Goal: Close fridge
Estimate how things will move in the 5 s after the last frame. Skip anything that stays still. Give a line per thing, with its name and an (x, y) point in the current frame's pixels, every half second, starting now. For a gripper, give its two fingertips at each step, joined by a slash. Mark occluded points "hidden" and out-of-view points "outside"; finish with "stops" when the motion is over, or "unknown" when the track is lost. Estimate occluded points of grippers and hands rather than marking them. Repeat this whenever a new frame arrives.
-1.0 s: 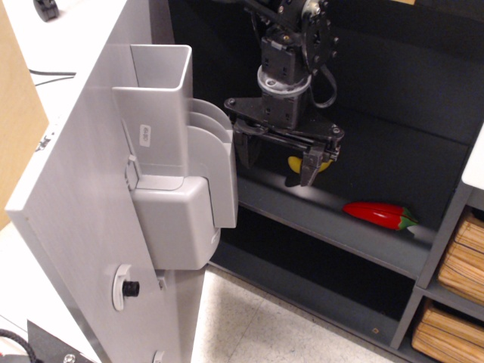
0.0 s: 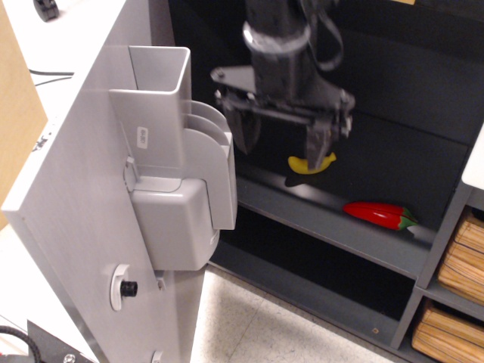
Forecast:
silver toy fridge door: (126, 194) (129, 192) (129, 192) (134, 192) (155, 191) (220, 182) (283, 172) (277, 174) (277, 174) (289, 170) (308, 163)
black robot gripper: (247, 154)/(313, 169) (187, 125)/(264, 141) (96, 108)/(181, 123) (58, 122)/(142, 134) (85, 139)/(173, 157) (174, 120)/(263, 129) (271, 86)/(363, 88) (218, 118)/(301, 129) (191, 206)/(262, 231) (244, 194)/(310, 215) (298, 164)/(362, 180)

